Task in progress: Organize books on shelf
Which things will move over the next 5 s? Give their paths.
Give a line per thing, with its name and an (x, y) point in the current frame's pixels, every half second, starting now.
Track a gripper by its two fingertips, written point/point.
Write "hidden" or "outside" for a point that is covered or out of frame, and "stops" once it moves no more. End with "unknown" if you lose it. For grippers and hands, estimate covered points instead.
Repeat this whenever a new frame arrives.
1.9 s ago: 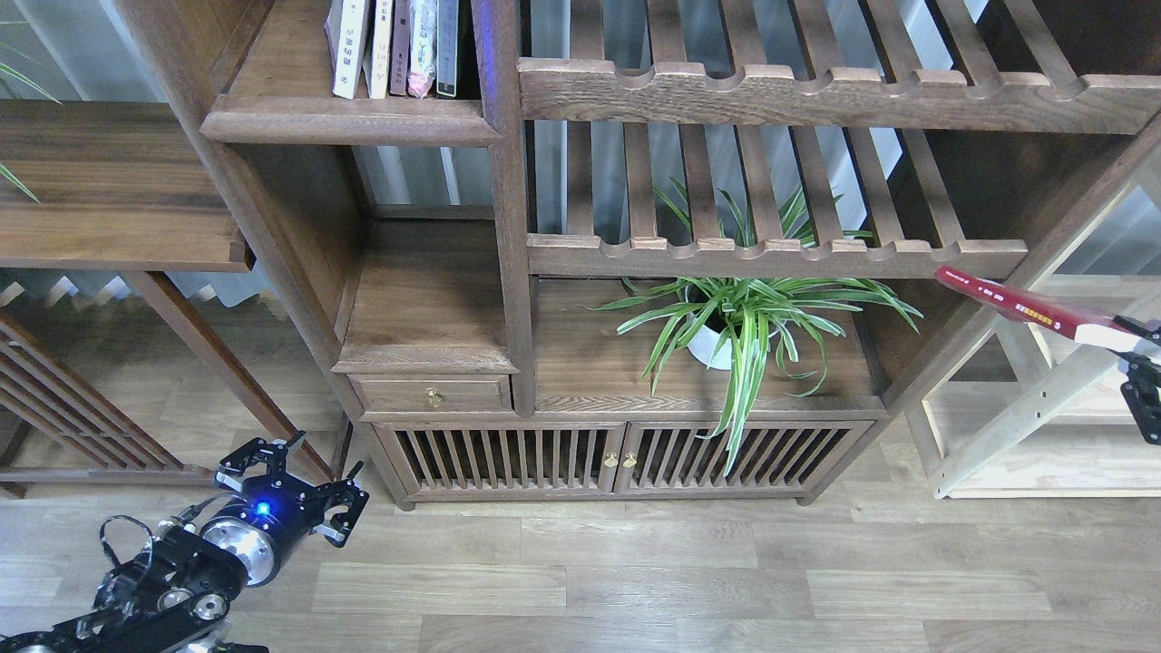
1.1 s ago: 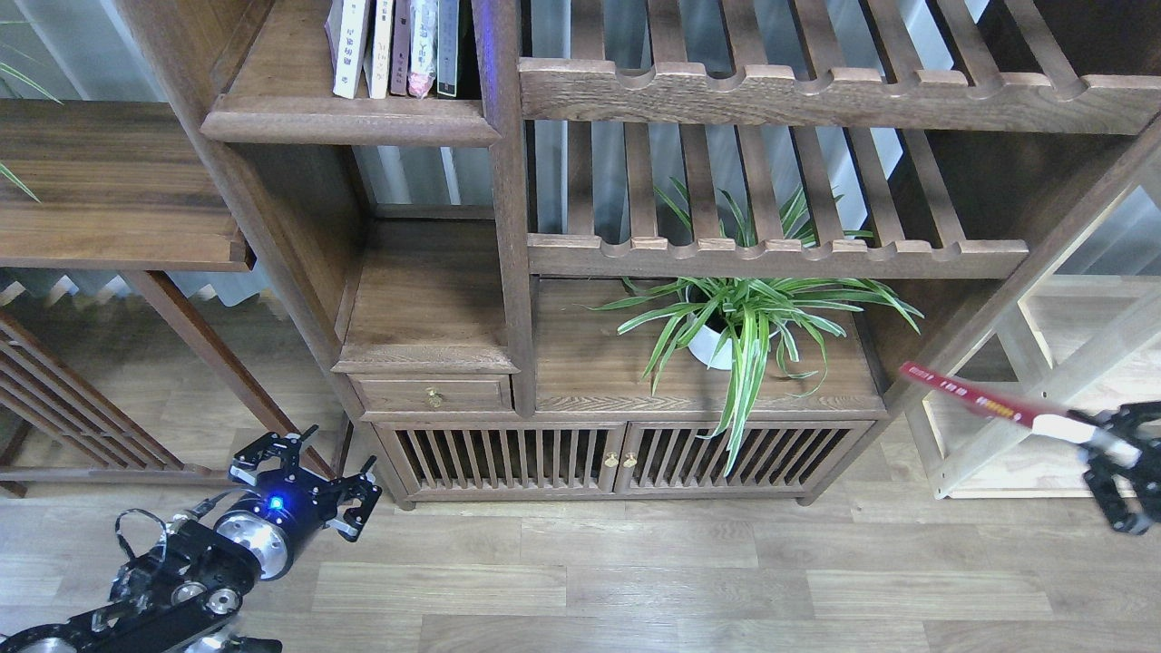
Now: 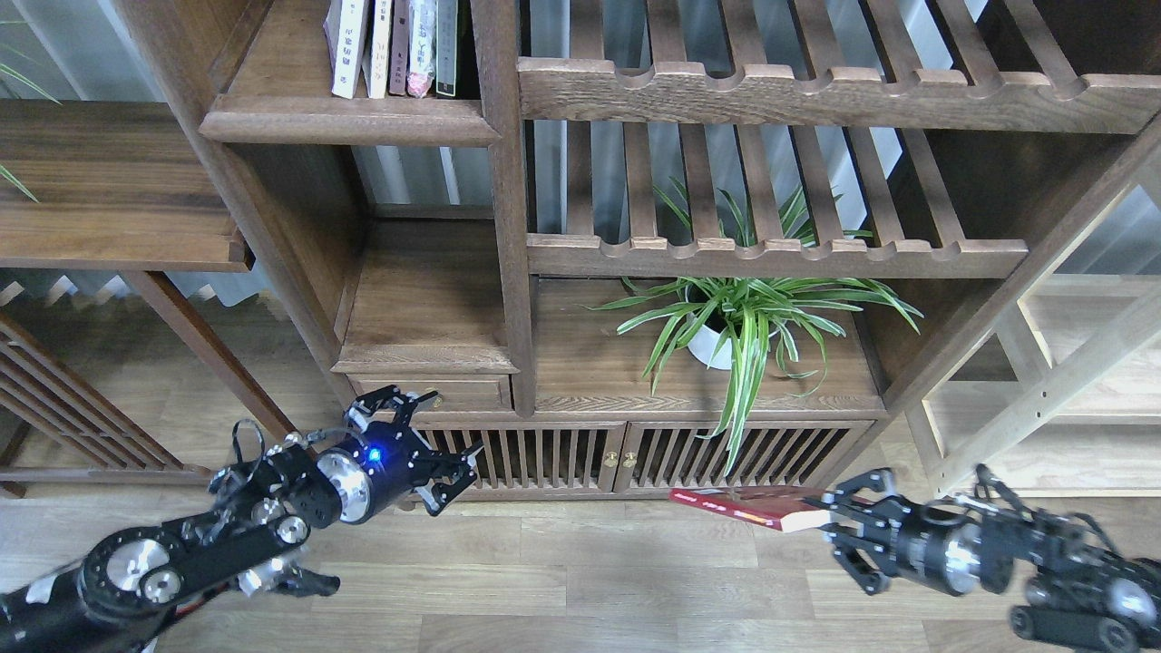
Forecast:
red book: (749, 506) (650, 499) (603, 463) (589, 466) (587, 456) (589, 457) (591, 456) (595, 453) (622, 446) (596, 407) (593, 367)
robot's left gripper: (463, 405)/(430, 443) (530, 415)/(488, 445) (553, 476)/(502, 493) (552, 469)/(500, 476) (578, 473)/(526, 479) (579, 465)/(548, 467) (566, 453)/(566, 453) (576, 451)/(576, 451) (582, 443)/(582, 443) (553, 408)/(553, 408) (554, 375)/(554, 375)
robot's right gripper: (819, 481)/(822, 480) (702, 467)/(705, 465) (659, 433)/(662, 431) (636, 435)/(639, 434) (624, 417)/(628, 416) (621, 418)/(624, 416) (626, 424)/(629, 422) (625, 412)/(664, 397) (724, 401)/(774, 394) (887, 423)/(944, 433) (1022, 506)/(1094, 529)

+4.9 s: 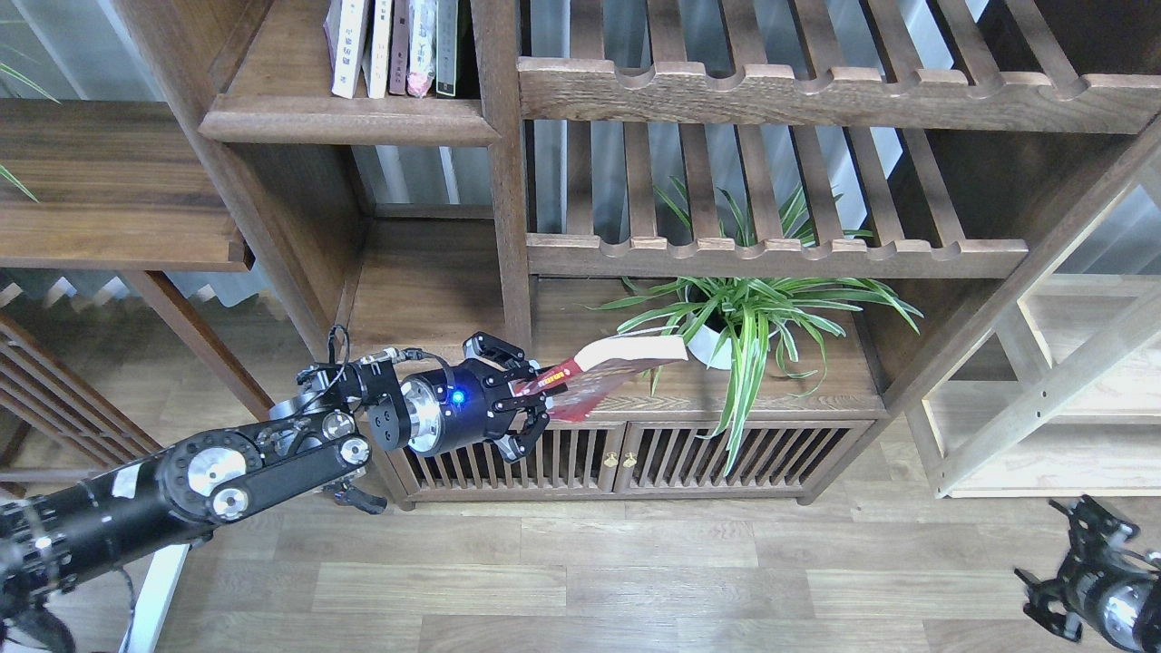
red book: (599, 375) (548, 299) (465, 216) (335, 122) (245, 71) (207, 32) (219, 18) (264, 9) (292, 9) (291, 17) (307, 21)
robot's left gripper: (552, 378)/(552, 378) (505, 317)/(505, 317) (409, 227)/(409, 227) (285, 135)/(285, 135) (137, 37)/(137, 37) (183, 4)/(183, 4) outside outside outside outside outside
robot's right gripper: (1013, 495)/(1084, 517) (1015, 546)/(1088, 569) (986, 546)/(1056, 567) (969, 538)/(1039, 558) (952, 536)/(1020, 555) (957, 544)/(1026, 563) (958, 550)/(1027, 570) (960, 557)/(1030, 578) (963, 562)/(1033, 583) stops

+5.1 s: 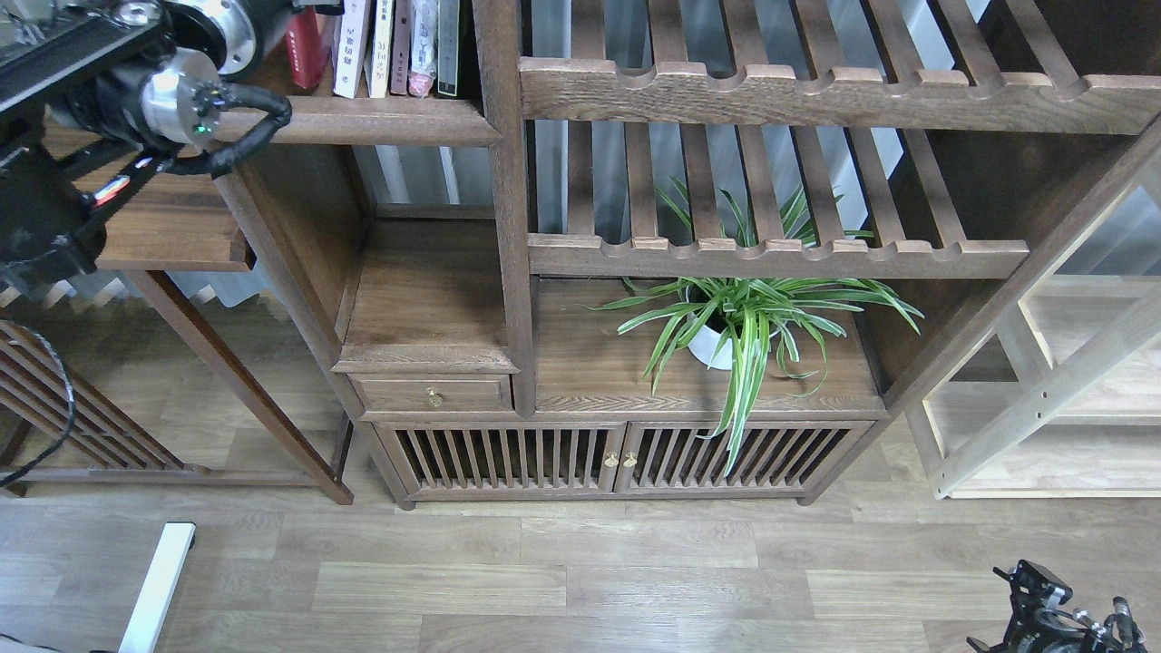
robot's left gripper: outside outside outside/(322, 0) outside/(323, 22) outside/(318, 30) outside/(328, 39) outside/(325, 43) (280, 21)/(275, 108) (263, 256)/(249, 327) (296, 518)/(278, 591) outside
robot's right gripper: (967, 570)/(1038, 591) (967, 570)/(1037, 591) (965, 570)/(1035, 591) (967, 573)/(1037, 594) (968, 577)/(1038, 599) (969, 578)/(1039, 599) (967, 578)/(1037, 599) (959, 581)/(1029, 602) (951, 581)/(1020, 602) (949, 580)/(1018, 601) (936, 584)/(1004, 606)

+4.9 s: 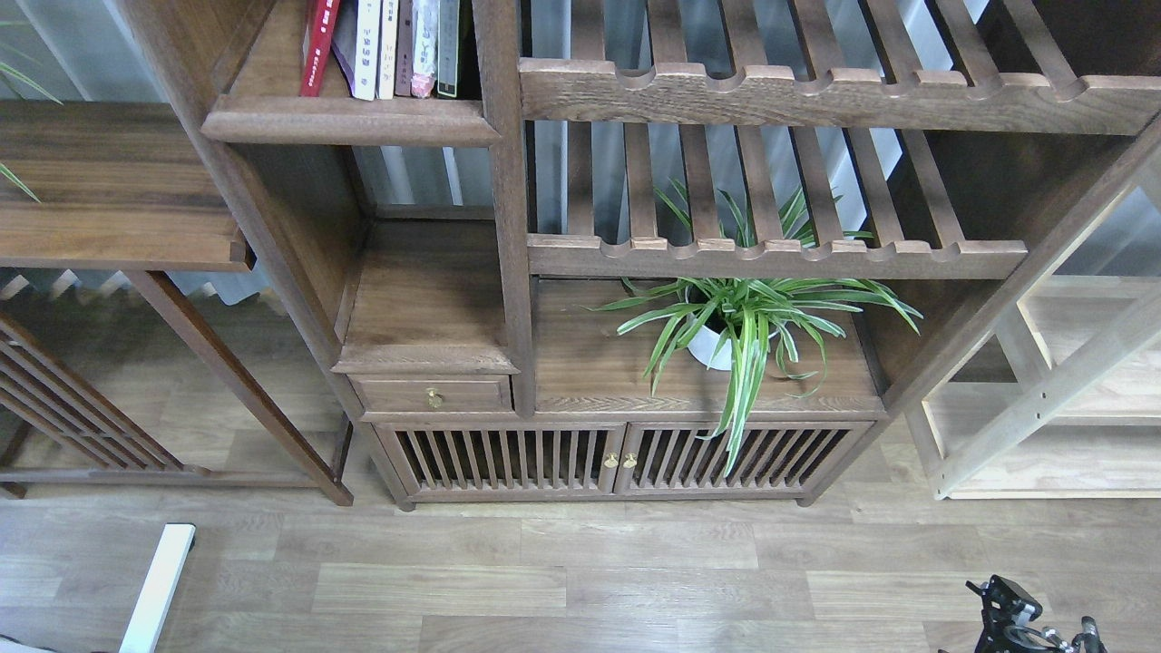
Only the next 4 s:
robot's right gripper: (940, 584)/(1008, 606) (920, 579)/(984, 606) (903, 580)/(963, 615) (863, 616)/outside outside outside outside outside outside

